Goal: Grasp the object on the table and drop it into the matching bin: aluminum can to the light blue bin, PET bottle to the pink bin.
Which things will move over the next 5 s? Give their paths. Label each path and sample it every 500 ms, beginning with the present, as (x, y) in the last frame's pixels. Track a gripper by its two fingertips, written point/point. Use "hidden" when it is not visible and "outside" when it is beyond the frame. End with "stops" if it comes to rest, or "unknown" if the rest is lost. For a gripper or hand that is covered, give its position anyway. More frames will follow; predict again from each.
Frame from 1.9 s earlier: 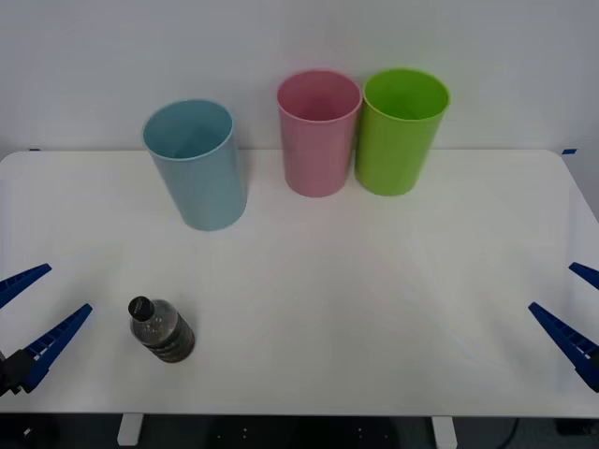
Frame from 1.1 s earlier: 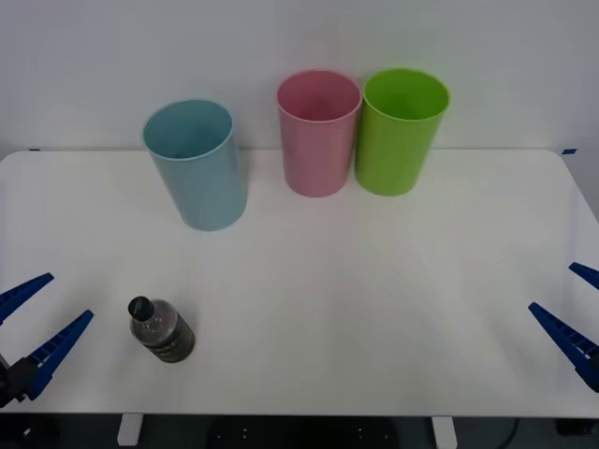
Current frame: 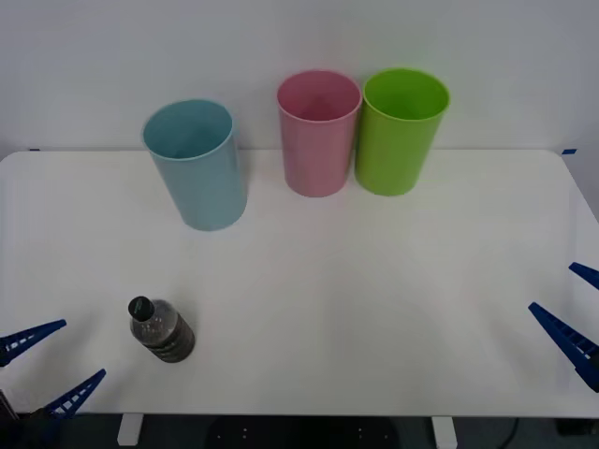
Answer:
PET bottle with black cap: (164, 331) (164, 331) (164, 331) (164, 331) (164, 331) (164, 331) (158, 331) (150, 331) (134, 317) (114, 286) (96, 234)
robot's left gripper: (98, 367)/(61, 323) (117, 374)/(82, 331) (141, 368)/(104, 328) (166, 354)/(128, 317) (184, 344)/(145, 309) (193, 339)/(154, 304) (184, 332)/(162, 312) (168, 325)/(160, 319) (151, 316)/(143, 310) (133, 281)/(124, 277) (123, 226)/(114, 223)

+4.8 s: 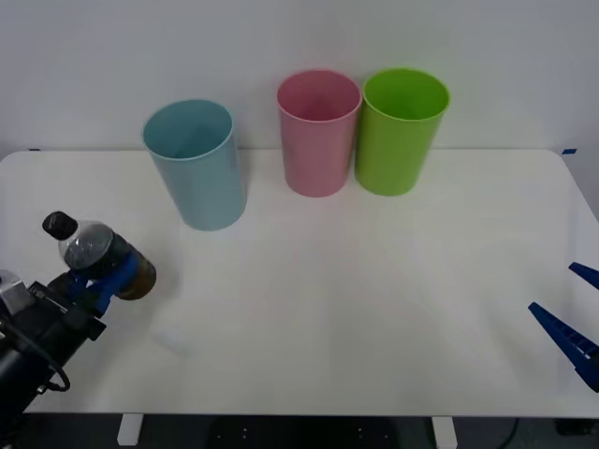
PET bottle with black cap: (104, 258) (84, 197) (73, 138) (99, 85) (150, 48) (199, 28) (249, 19) (294, 10) (312, 5) (316, 6) (317, 25)
robot's left gripper: (124, 252)/(115, 248) (111, 188)/(103, 186) (90, 131)/(82, 130) (119, 77)/(110, 77) (169, 41)/(160, 41) (216, 28)/(207, 27) (260, 26)/(251, 23) (309, 11)/(298, 8) (324, 3)/(313, 0) (329, 5)/(318, 2) (342, 11)/outside

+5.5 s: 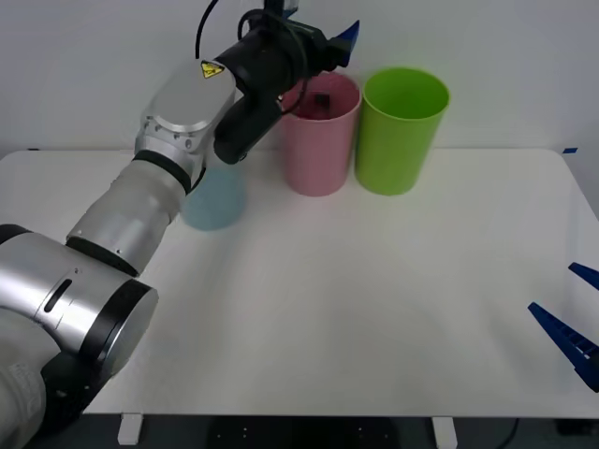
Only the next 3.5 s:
robot's left gripper: (353, 20)/(298, 5) (331, 28)/(277, 14) (292, 54)/(241, 37) (228, 97)/(181, 73) (144, 152)/(99, 121) (89, 205)/(40, 171) (62, 254)/(12, 217) (34, 298)/outside

